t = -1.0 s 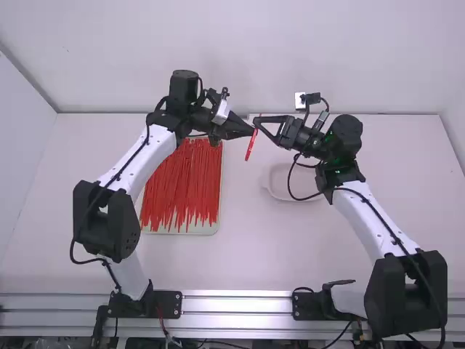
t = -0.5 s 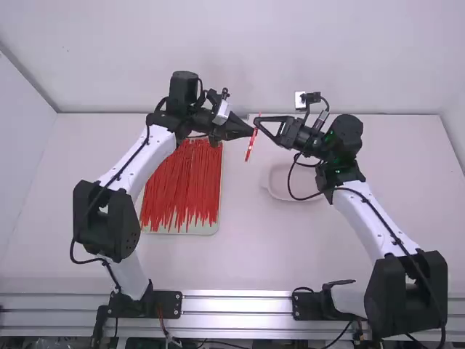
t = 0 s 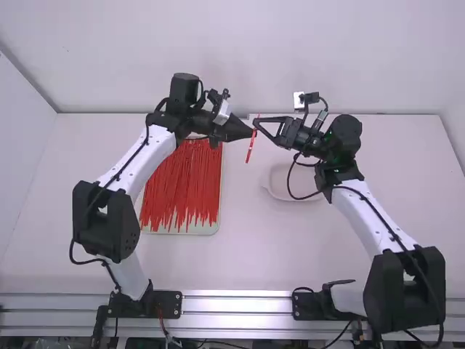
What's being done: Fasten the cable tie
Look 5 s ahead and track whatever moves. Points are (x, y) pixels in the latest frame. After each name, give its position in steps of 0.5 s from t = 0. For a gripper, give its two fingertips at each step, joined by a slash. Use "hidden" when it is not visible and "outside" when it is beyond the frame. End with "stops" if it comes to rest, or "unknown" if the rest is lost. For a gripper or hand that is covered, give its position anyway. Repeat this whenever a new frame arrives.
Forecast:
red cable tie: (252, 142) (251, 144) (252, 144) (253, 145) (254, 132) (254, 115) (256, 107) (258, 110) (266, 116) (288, 131) (294, 152)
robot's left gripper: (256, 134)/(256, 134) (254, 138)/(254, 138) (251, 154)/(251, 154) (249, 163)/(249, 163) (252, 153)/(252, 153) (255, 137)/(255, 137) (256, 134)/(256, 134) (259, 138)/(259, 138) (261, 129)/(258, 146) (229, 145)/(237, 149) (220, 152)/(230, 157)
robot's right gripper: (254, 121)/(254, 121) (253, 121)/(253, 121) (254, 121)/(254, 121) (253, 122)/(253, 122) (265, 109)/(266, 110) (263, 118)/(266, 118) (252, 125)/(254, 123) (252, 124)/(255, 123) (257, 127)/(257, 127) (283, 143)/(283, 143) (290, 159)/(290, 159)

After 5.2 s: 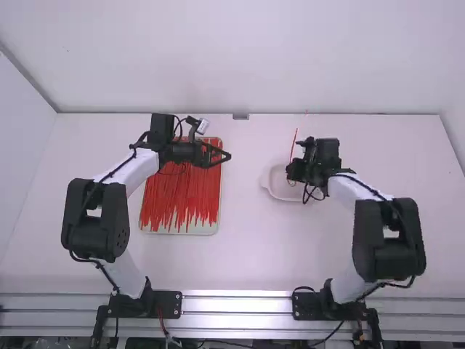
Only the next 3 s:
red cable tie: (293, 161) (293, 176) (294, 184) stops
robot's left gripper: (220, 152)/(230, 157) (219, 153)/(230, 157) (211, 156)/(226, 159) (195, 148)/(212, 154) (181, 148)/(196, 154) (165, 167)/(174, 169) (154, 195)/(154, 195)
robot's right gripper: (287, 166)/(287, 166) (278, 169)/(294, 172) (278, 173)/(301, 179) (291, 170)/(314, 172) (308, 175)/(328, 173) (323, 196)/(333, 196) (327, 207)/(327, 207)

